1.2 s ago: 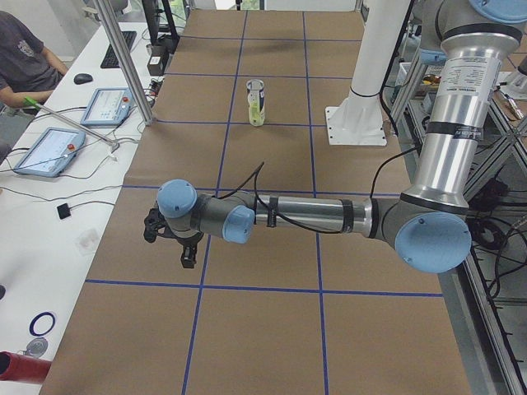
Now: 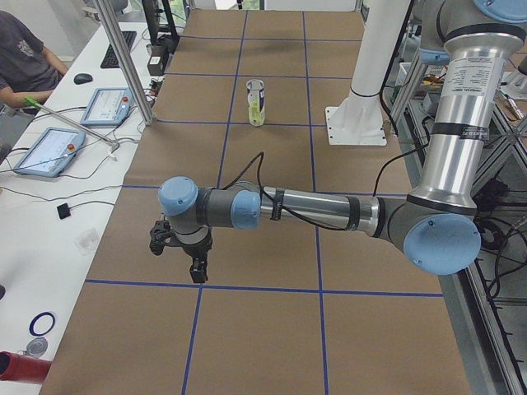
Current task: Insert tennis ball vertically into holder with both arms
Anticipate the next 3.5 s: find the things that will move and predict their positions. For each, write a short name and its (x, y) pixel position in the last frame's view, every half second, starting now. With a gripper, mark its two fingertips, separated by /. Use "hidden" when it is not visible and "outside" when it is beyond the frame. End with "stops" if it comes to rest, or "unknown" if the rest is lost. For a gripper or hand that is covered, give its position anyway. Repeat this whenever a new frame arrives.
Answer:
robot's left gripper: (204, 279)/(208, 250) (212, 280)/(216, 251) (213, 278)/(217, 250) (216, 283)/(221, 254) (217, 282)/(222, 253) (220, 280)/(224, 252) stops
robot's right gripper: (240, 10)/(241, 2) (241, 10)/(241, 2) (242, 11)/(242, 3) (244, 11)/(244, 3) (247, 10)/(247, 2) (255, 11)/(255, 3) (260, 14)/(259, 6) (260, 16)/(259, 8)

